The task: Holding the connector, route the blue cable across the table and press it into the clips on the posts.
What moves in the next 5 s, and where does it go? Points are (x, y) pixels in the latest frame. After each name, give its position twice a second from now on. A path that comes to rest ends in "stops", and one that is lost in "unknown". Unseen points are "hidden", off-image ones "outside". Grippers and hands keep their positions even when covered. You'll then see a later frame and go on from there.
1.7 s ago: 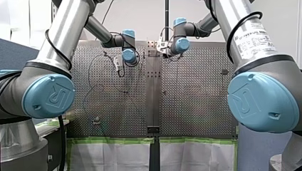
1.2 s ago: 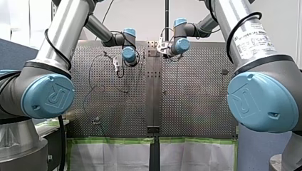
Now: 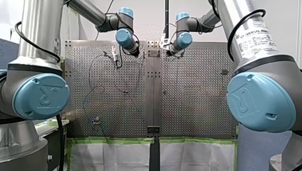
robot's left gripper: (137, 51) (143, 46) (149, 48) (152, 47) (154, 51) (156, 53) (156, 55) (155, 57) (155, 57) (154, 61) (154, 66)
robot's right gripper: (168, 53) (169, 54) (171, 54) (172, 54) (172, 54) (172, 54) (172, 54) (172, 54) (172, 55) (171, 60) (174, 70)

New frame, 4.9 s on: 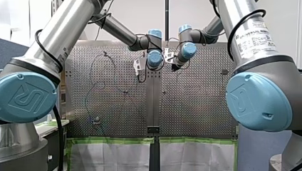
blue cable: (120, 79) (121, 79) (123, 79) (124, 79) (125, 79) (126, 79) (127, 79) (128, 79) (129, 80) stops
robot's left gripper: (154, 65) (153, 72) (155, 84) (152, 96) (151, 100) (152, 97) (155, 96) (156, 92) (152, 97) (154, 93) (155, 92)
robot's right gripper: (173, 68) (176, 76) (175, 83) (176, 88) (178, 88) (179, 93) (181, 92) (183, 91) (185, 91) (188, 90) (189, 90)

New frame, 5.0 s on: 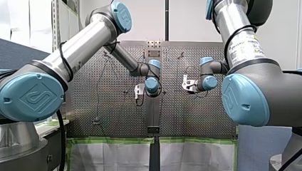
robot's left gripper: (155, 92) (156, 84) (159, 80) (168, 93) (173, 99) (174, 102) (178, 89) (179, 93) (181, 91) (177, 95) (175, 96)
robot's right gripper: (189, 90) (190, 91) (190, 91) (194, 92) (197, 94) stops

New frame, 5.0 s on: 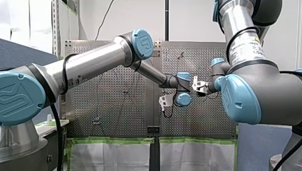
blue cable: (134, 82) (134, 82) (135, 81) (135, 80) (136, 79) (136, 77) stops
robot's left gripper: (175, 96) (176, 96) (177, 94) (178, 84) (179, 76) (178, 67) (177, 60) (174, 59) (170, 59) (171, 63) (172, 64)
robot's right gripper: (198, 93) (198, 93) (198, 92) (196, 79) (197, 67) (197, 59) (197, 49) stops

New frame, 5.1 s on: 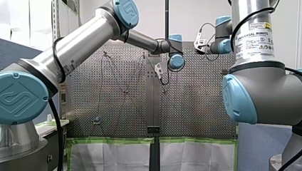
robot's left gripper: (172, 64) (177, 59) (171, 51) (166, 46) (162, 38) (161, 29) (165, 34) (164, 43) (166, 65) (160, 86) (147, 102)

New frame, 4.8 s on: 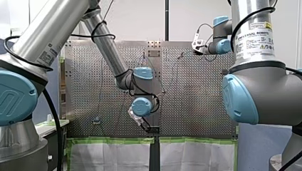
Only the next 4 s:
robot's left gripper: (154, 98) (139, 106) (130, 109) (125, 114) stops

